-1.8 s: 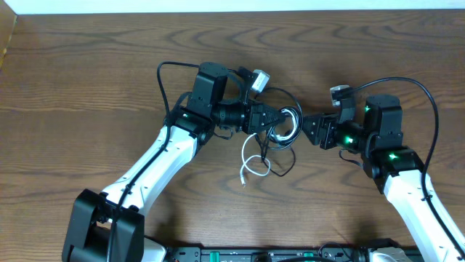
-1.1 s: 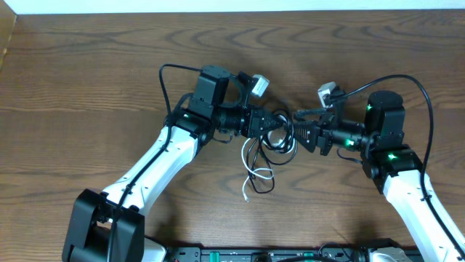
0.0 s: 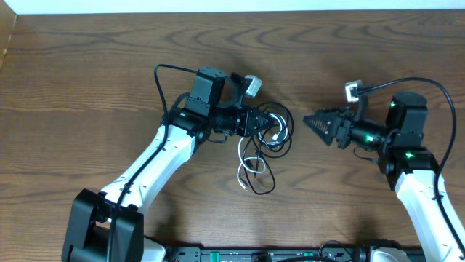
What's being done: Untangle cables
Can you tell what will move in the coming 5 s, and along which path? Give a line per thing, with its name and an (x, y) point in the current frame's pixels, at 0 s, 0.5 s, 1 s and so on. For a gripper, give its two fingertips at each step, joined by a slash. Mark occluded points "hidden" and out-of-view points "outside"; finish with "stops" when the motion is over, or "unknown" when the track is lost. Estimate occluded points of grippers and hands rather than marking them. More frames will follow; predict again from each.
white cable: (262, 143) (264, 143) (267, 144) (288, 149) (286, 149) (278, 133) (286, 126) (304, 128) (307, 130) (273, 131) (272, 130)
black cable: (270, 142) (272, 141) (274, 142) (286, 145) (288, 143) (299, 128) (296, 122) (290, 122) (275, 124) (252, 130) (261, 132)
robot's left gripper: (273, 122)/(274, 122) (275, 120)/(276, 120) (281, 123)/(282, 123) (293, 134)/(294, 134) (293, 134)/(294, 134) (255, 105)/(256, 105) (217, 92)/(218, 92) (181, 84)/(182, 83) (157, 84)/(157, 84) (171, 95)/(171, 95) (215, 107)/(216, 107)
robot's right gripper: (305, 118)/(315, 114) (290, 128)/(308, 125) (288, 127)/(308, 123) (303, 120)/(329, 123) (310, 126)/(338, 133) (337, 133)/(364, 149) (349, 136)/(375, 154) (356, 139)/(383, 161) (361, 136)/(387, 160) (335, 126)/(357, 133) (313, 132)/(337, 138)

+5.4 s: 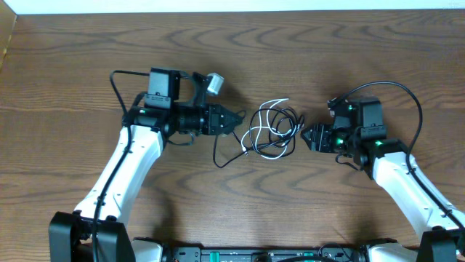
white cable: (272, 130) (272, 130) (270, 137) (283, 135) (282, 146) (282, 151) (282, 151) (281, 151) (283, 151) (263, 128) (198, 134)
black cable: (266, 135) (267, 135) (267, 140) (282, 136) (286, 134) (289, 136) (289, 137) (289, 137) (298, 145) (304, 132) (270, 148)
robot's left gripper: (241, 120)/(242, 120) (251, 130)/(252, 130) (242, 132)/(249, 133) (243, 122)/(260, 128) (250, 122)/(268, 123) (261, 138)/(282, 128) (272, 134)/(290, 121) (284, 123)/(285, 122) (281, 116)/(282, 115) (237, 90)/(238, 89) (166, 88)/(167, 87)
robot's right gripper: (302, 133)/(318, 135) (290, 130)/(306, 133) (293, 134)/(293, 134) (308, 120)/(308, 120) (308, 121)/(308, 121) (305, 122)/(305, 122) (304, 123)/(304, 123) (304, 125)/(304, 125) (339, 152)/(339, 152) (367, 163)/(367, 163) (382, 167)/(382, 167)

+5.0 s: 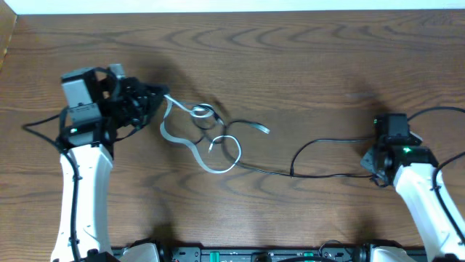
white cable: (198, 134) (187, 142) (195, 143) (211, 142) (227, 135) (247, 137) (267, 138) (283, 139) stops
black cable: (270, 148) (253, 143) (257, 138) (264, 138) (288, 142) (292, 142) (296, 142) stops
robot's left gripper: (166, 88)/(167, 87) (167, 95)/(167, 94) (194, 101)/(194, 101) (225, 98)/(226, 97) (266, 109)/(266, 109) (274, 113)/(274, 113) (268, 108)/(268, 107) (228, 87)/(228, 86) (229, 96)/(230, 95) (229, 100)/(230, 99) (230, 102)/(231, 101)
robot's right gripper: (382, 167)/(382, 167) (376, 145)/(376, 145) (322, 116)/(342, 113) (305, 122)/(321, 117) (272, 130)/(295, 128) (280, 133)/(291, 133) (305, 149)/(318, 153) (335, 150)/(347, 157) (305, 133)/(331, 140) (299, 133)/(318, 134) (302, 129)/(302, 129)

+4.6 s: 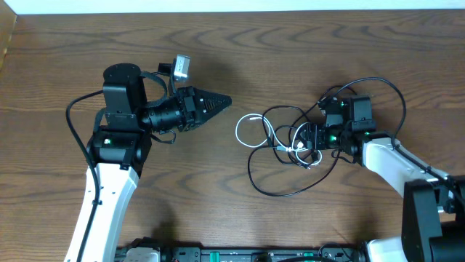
white cable: (283, 139) (280, 139) (285, 134) (286, 143) (286, 144) (285, 145) (292, 138) (303, 125) stops
robot's left gripper: (230, 101)/(230, 100) (229, 105)/(231, 104) (225, 119)/(234, 121) (258, 124)/(267, 132) (271, 130)/(279, 139) (273, 131)/(280, 141) (277, 134)/(280, 147) (294, 151)/(290, 168) (300, 154)/(296, 175) (297, 125)/(302, 153) (316, 143)/(321, 158)
robot's right gripper: (298, 133)/(315, 133) (299, 129)/(299, 129) (304, 102)/(304, 102) (307, 109)/(307, 109) (304, 136)/(326, 136) (295, 152)/(301, 152) (302, 134)/(302, 134) (327, 105)/(327, 105) (324, 106)/(324, 106) (320, 110)/(320, 110) (319, 110)/(319, 110)

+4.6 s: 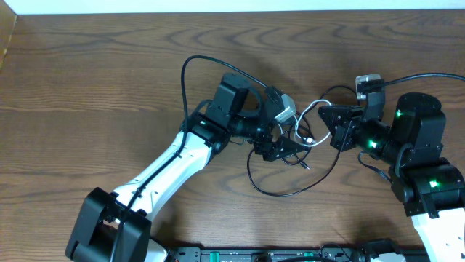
white cable: (304, 125) (300, 125) (297, 124) (287, 123) (255, 121) (243, 126) (230, 128) (217, 122) (215, 123) (218, 123) (219, 125)
robot's left gripper: (296, 122)/(304, 149) (315, 144)/(319, 154) (310, 141)/(310, 142) (284, 108)/(284, 109) (234, 90)/(236, 92) (224, 93)/(226, 95) (203, 84)/(204, 85) (194, 81)/(195, 82) (195, 81)/(196, 82) (196, 82)/(198, 83) (197, 87)/(199, 88)
robot's right gripper: (320, 110)/(320, 110) (319, 110)/(319, 110) (325, 111)/(325, 111) (316, 117)/(348, 119) (287, 131)/(315, 131) (277, 144)/(307, 143) (325, 142)/(359, 152) (309, 132)/(341, 137) (260, 150)/(281, 136) (240, 144)/(260, 126) (227, 131)/(244, 110)

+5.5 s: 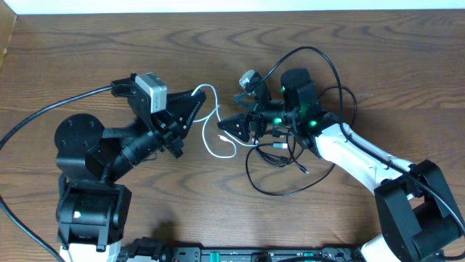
white cable: (219, 127) (220, 127) (220, 128) (265, 109) (319, 97) (319, 121) (305, 146) (304, 151) stops
robot's left gripper: (204, 93)/(205, 94) (204, 94)/(206, 95) (204, 95)/(206, 96) (205, 96)/(212, 101) (212, 103)/(218, 107) (232, 113)/(238, 117) (232, 114)/(238, 119) (232, 117)/(237, 121) (232, 121)/(237, 126) stops
robot's right gripper: (220, 123)/(233, 101) (215, 122)/(219, 112) (217, 127)/(217, 127) (262, 111)/(262, 111) (340, 72)/(340, 72) (376, 122)/(376, 122) (340, 111)/(366, 112) (319, 142)/(341, 147) (308, 163)/(330, 168) (303, 173)/(330, 175) (302, 168)/(324, 168)

